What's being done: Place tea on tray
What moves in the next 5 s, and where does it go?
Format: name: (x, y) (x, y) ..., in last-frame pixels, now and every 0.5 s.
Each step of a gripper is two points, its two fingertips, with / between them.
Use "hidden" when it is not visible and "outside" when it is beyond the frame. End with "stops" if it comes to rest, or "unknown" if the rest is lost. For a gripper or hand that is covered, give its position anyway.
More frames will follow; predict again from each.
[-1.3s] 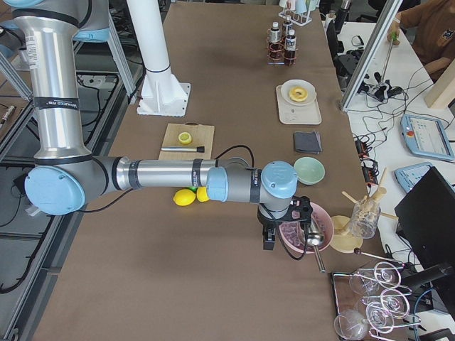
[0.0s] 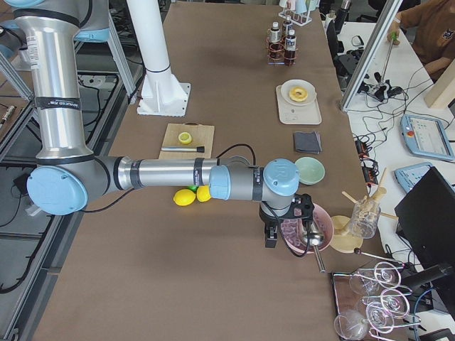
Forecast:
robot's left gripper: outside outside outside outside outside outside outside/(267, 3) (268, 14)/(268, 20) (274, 18)/(274, 24) (275, 20)/(275, 26) (276, 23)/(276, 27)

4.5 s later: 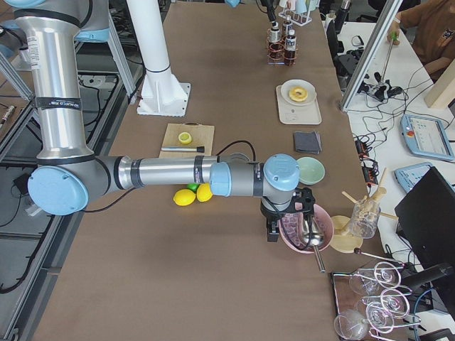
dark tea bottle with white cap: (274, 40) (274, 40) (274, 40) (275, 37) (277, 31) (276, 27) (274, 23) (271, 21) (261, 41) (252, 61) (243, 79)
robot's left gripper: (275, 20)/(275, 27) (276, 23)/(276, 27) (276, 24)/(276, 28) (275, 25)/(275, 28) (277, 18)/(277, 20) (282, 3)/(282, 5) outside (275, 0)/(274, 3) (264, 15)/(264, 18) (257, 38)/(258, 41) (246, 61)/(247, 65)

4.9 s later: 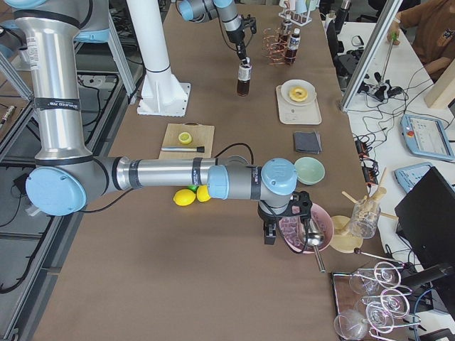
dark tea bottle with white cap: (244, 78) (241, 87) stops
robot's left gripper: (247, 59)/(248, 63) (244, 70)/(243, 74) (243, 71)/(243, 76) (243, 64)/(241, 74) (249, 56)/(249, 65) (265, 38)/(267, 47) (278, 12)/(280, 22) outside outside outside outside
robot's right gripper: (267, 212)/(267, 238) (267, 213)/(267, 238) (267, 213)/(267, 238) (267, 213)/(267, 239) (268, 212)/(269, 238) (277, 203)/(279, 228) (285, 186)/(290, 209) (301, 156)/(309, 178) (305, 106)/(310, 123) (287, 92)/(290, 108) (267, 89)/(268, 103)

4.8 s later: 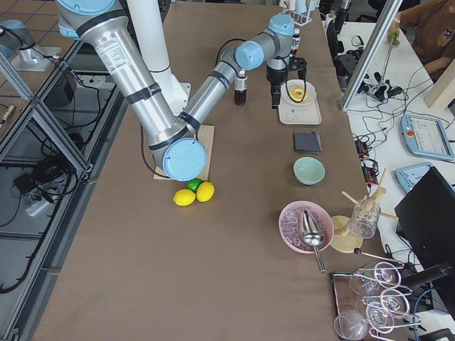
dark tea bottle with white cap: (241, 87) (241, 87) (241, 87) (241, 87) (241, 87) (241, 87) (241, 87) (241, 87) (241, 87) (244, 88) (260, 89)
robot's right gripper: (274, 93)/(276, 109) (259, 78)/(259, 91) (249, 69)/(249, 81) (245, 65)/(245, 77) (242, 67)/(242, 78) (241, 69)/(241, 76) (243, 70)/(243, 76) (244, 70)/(244, 76) (242, 70)/(242, 76) (243, 71)/(243, 75) (251, 63)/(251, 67)

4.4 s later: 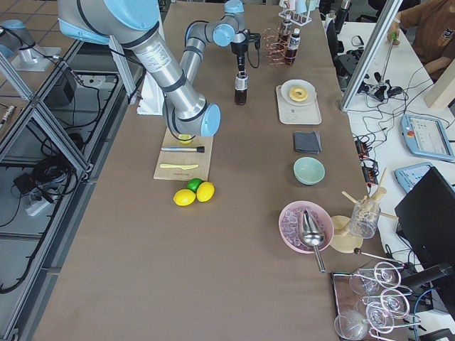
dark tea bottle with white cap: (241, 87) (256, 89) (272, 90) (289, 94) (303, 102) stops
robot's right gripper: (243, 71)/(243, 75) (249, 64)/(249, 68) (268, 64)/(268, 68) (295, 73)/(295, 78) (308, 83)/(308, 87) (306, 86)/(307, 90) (307, 86)/(308, 91) (307, 74)/(309, 86) (297, 57)/(298, 70) (289, 102)/(292, 115) (283, 175)/(292, 190)

